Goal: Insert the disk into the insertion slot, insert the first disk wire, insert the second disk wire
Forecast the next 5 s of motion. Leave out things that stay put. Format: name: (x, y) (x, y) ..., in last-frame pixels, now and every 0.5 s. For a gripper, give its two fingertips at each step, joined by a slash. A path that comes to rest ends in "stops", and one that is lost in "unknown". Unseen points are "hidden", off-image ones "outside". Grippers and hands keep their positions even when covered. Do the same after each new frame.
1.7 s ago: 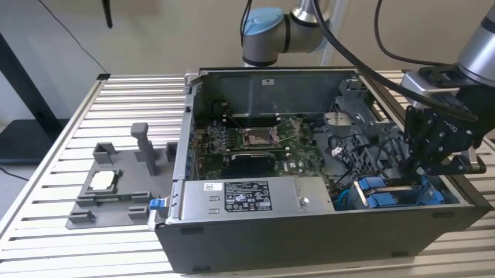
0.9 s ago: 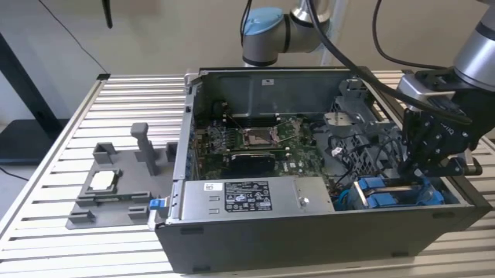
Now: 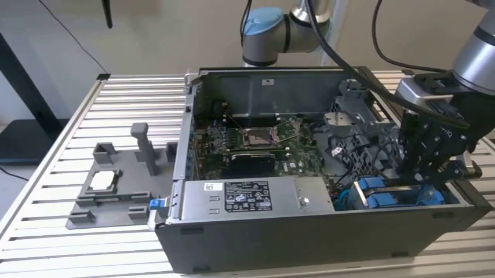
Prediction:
gripper: (402, 176)/(406, 182) (401, 172)/(409, 183) (408, 163)/(416, 175) (415, 153)/(424, 165) (421, 144)/(431, 156) (421, 143)/(431, 154) (415, 141)/(424, 152) (406, 138)/(415, 149) (396, 135)/(404, 146) (388, 131)/(395, 142) (381, 127)/(388, 137)

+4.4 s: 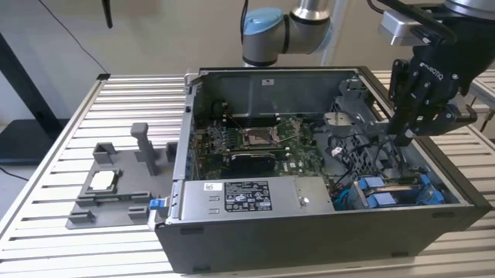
gripper: (389, 132)/(397, 143) (383, 128)/(389, 138) (379, 129)/(386, 139) (380, 132)/(387, 142) (380, 132)/(387, 141) (377, 131)/(385, 140) (375, 130)/(382, 139) (373, 131)/(380, 140) (369, 132)/(377, 141) (365, 133)/(372, 142) (362, 134)/(369, 142)

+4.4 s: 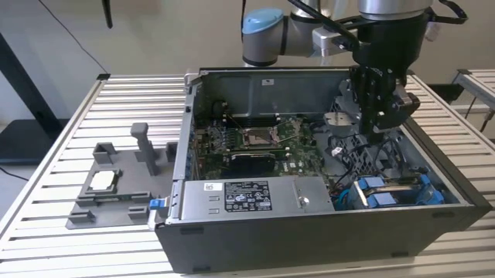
black cable with white tag: (346, 157) (346, 157) (346, 157) (346, 157) (348, 157) (349, 157) (350, 158) (351, 158) (353, 159) (356, 162) (358, 163)
gripper: (365, 133)/(373, 141) (362, 134)/(369, 142) (362, 134)/(370, 142) (363, 134)/(370, 143) (364, 135)/(370, 142) (366, 137)/(368, 140) (366, 137)/(368, 140) (367, 139)/(369, 141) (371, 142)/(373, 144) (375, 146)/(377, 149) (378, 151)/(381, 154)

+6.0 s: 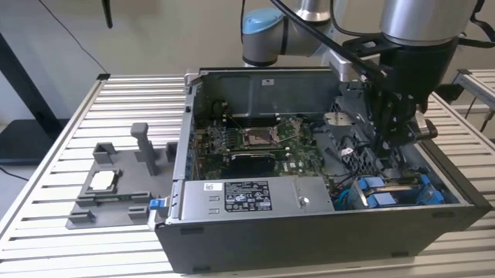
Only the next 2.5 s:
gripper: (379, 151)/(381, 154) (382, 156)/(384, 158) (383, 154)/(385, 157) (385, 157)/(387, 160) stops

